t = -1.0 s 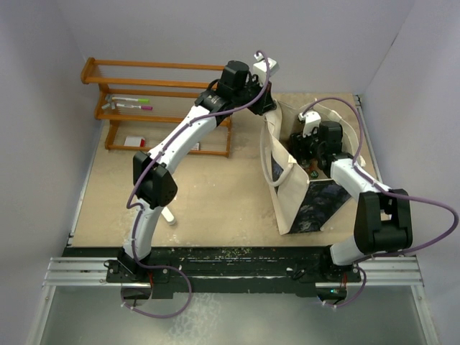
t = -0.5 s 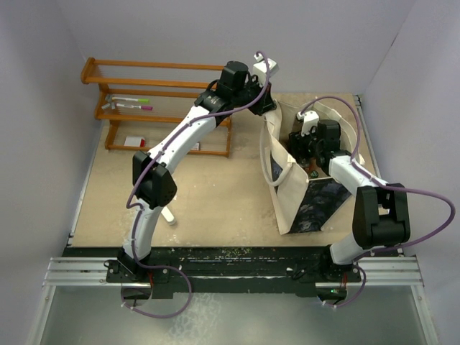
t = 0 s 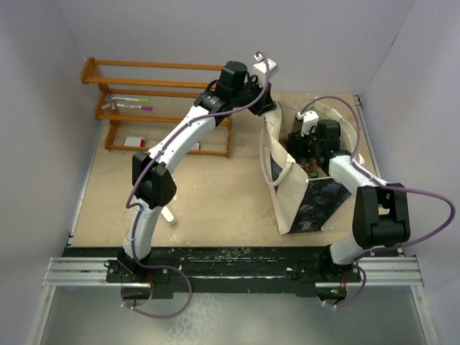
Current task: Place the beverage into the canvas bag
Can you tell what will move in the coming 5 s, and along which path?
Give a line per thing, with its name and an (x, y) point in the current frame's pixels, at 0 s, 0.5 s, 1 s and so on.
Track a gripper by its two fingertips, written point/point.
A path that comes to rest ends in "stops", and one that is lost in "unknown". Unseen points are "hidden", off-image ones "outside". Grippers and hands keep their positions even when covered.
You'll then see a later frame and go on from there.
robot's left gripper: (275, 107)/(275, 107) (275, 107)/(275, 107) (275, 107)/(275, 107) (275, 109)/(275, 109) (274, 112)/(274, 112) (278, 120)/(278, 120) (277, 122)/(277, 122) (273, 121)/(273, 121) (270, 122)/(272, 124) (263, 102)/(275, 119) (176, 64)/(204, 79)
robot's right gripper: (289, 150)/(305, 144) (288, 148)/(306, 141) (287, 147)/(307, 139) (288, 144)/(309, 135) (288, 138)/(310, 129) (292, 136)/(311, 125) (296, 165)/(313, 151) (303, 188)/(318, 170) (300, 186)/(315, 167) (306, 126)/(332, 112) (340, 93)/(377, 91)

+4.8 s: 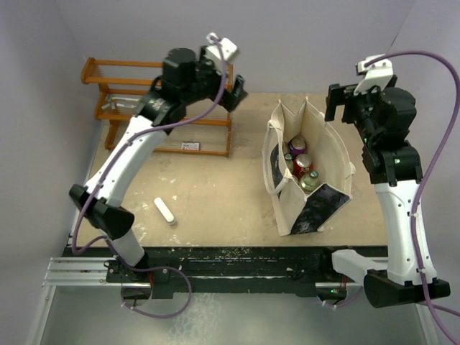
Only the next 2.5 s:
robot's left gripper: (224, 73)/(246, 92) (168, 83)/(194, 98) (128, 85)/(161, 101) (142, 107)/(171, 120) (133, 101)/(163, 113) (130, 101)/(161, 114)
robot's right gripper: (328, 97)/(364, 91) (340, 94)/(378, 92) (343, 99)/(383, 90) (349, 114)/(389, 110) (354, 123)/(393, 121) (355, 122)/(395, 120)

